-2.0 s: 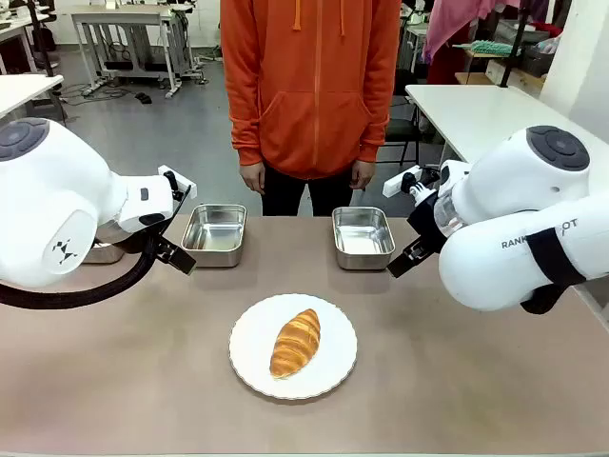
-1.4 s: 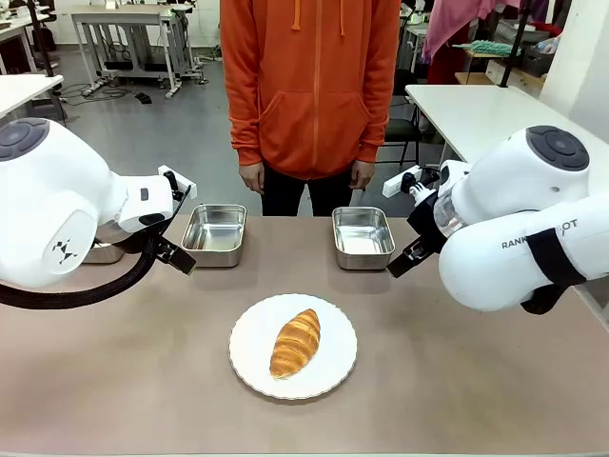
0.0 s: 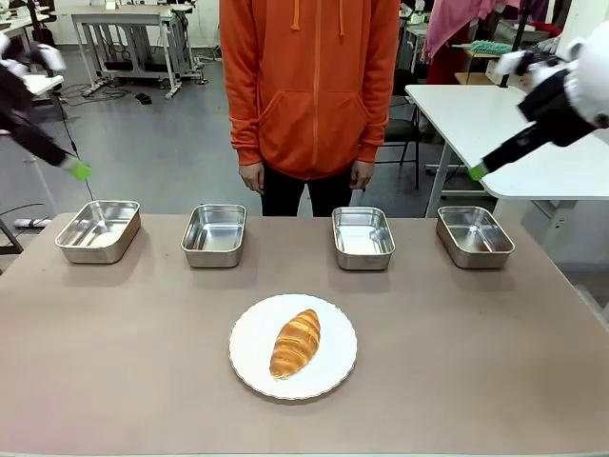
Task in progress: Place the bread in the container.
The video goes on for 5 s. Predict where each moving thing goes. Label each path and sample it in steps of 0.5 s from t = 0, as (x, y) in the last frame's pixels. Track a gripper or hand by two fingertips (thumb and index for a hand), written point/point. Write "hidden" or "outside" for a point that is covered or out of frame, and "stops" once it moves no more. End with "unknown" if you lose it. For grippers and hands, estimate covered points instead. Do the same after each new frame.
robot's left gripper: (83, 176)/(71, 161) (26, 176)/(24, 160) (21, 168)/(20, 153) outside outside stops
robot's right gripper: (504, 161)/(477, 175) (523, 160)/(501, 176) (531, 155)/(509, 171) (587, 127)/(569, 141) (604, 123)/(590, 133) (606, 122)/(593, 132) stops

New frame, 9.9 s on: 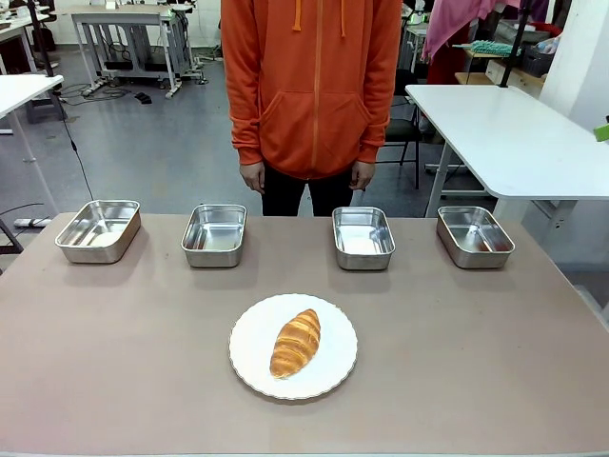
hand on the right: (353, 183)/(350, 189) (352, 183)/(350, 189) (352, 183)/(349, 189) (351, 183)/(349, 189) (351, 183)/(349, 189) (351, 183)/(349, 188) (351, 182)/(349, 188) (351, 181)/(349, 187) (350, 181)/(348, 187) (351, 182)/(348, 187) (404, 184)/(417, 192)

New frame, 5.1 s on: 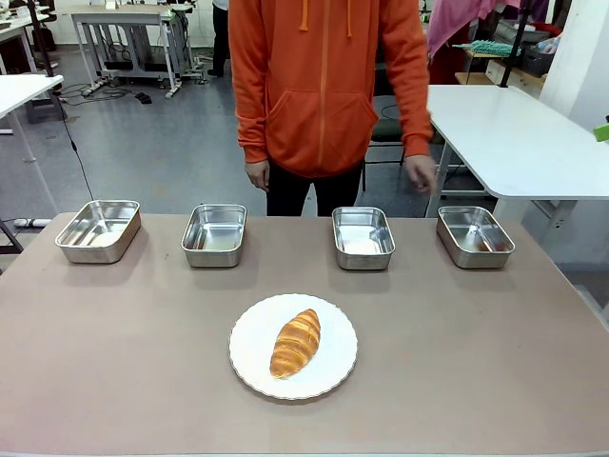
hand on the left: (266, 186)/(266, 192) (289, 182)/(288, 188) (298, 183)/(297, 190) (289, 184)/(289, 190) (271, 184)/(271, 190) (252, 185)/(253, 190) (256, 184)/(256, 189) stops
hand on the right: (418, 185)/(434, 193) (444, 198)/(461, 206) (445, 196)/(461, 206) (444, 196)/(461, 206) (442, 197)/(461, 206) stops
robot's right gripper: (607, 124)/(596, 134) (607, 124)/(596, 134) (607, 124)/(595, 134) (607, 124)/(595, 134) (537, 106)/(512, 109) (433, 179)/(387, 176) (377, 260)/(327, 254) (378, 258)/(327, 253) (366, 272)/(315, 263) (330, 321)/(282, 301) (317, 341)/(272, 320)

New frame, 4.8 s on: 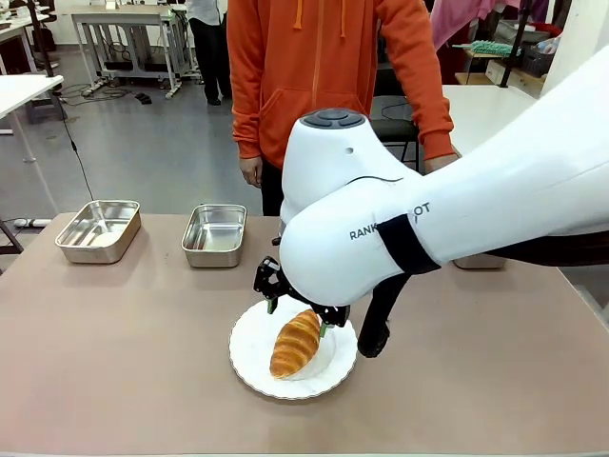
golden croissant: (295, 344) (295, 344) (295, 344) (294, 348) (301, 317) (308, 287) (405, 225) (446, 215) (466, 215) (483, 214) (482, 218)
robot's right gripper: (320, 335)/(274, 313) (320, 348)/(275, 327) (315, 358)/(277, 341) (313, 356)/(285, 344) (310, 355)/(286, 344) (322, 302)/(296, 291) (419, 224)/(392, 219) (462, 211)/(438, 213) (464, 217)/(440, 219) (498, 213)/(475, 214) (485, 217)/(464, 218)

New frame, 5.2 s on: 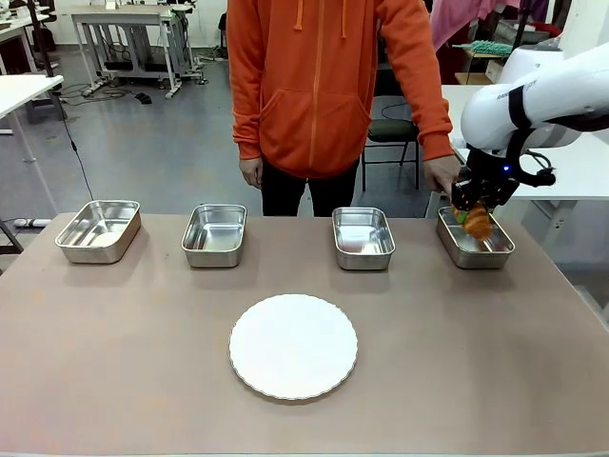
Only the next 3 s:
golden croissant: (477, 221) (478, 221) (466, 237) stops
hand on the right: (439, 191)/(461, 206) (439, 191)/(460, 206) (439, 191)/(458, 204) (401, 188)/(413, 196) (363, 184)/(368, 189) (350, 183)/(349, 189) (355, 184)/(354, 189)
robot's right gripper: (481, 221)/(461, 222) (486, 220)/(460, 222) (492, 217)/(456, 219) (491, 217)/(457, 219) (492, 217)/(457, 219) (517, 214)/(475, 215) (515, 252)/(472, 253)

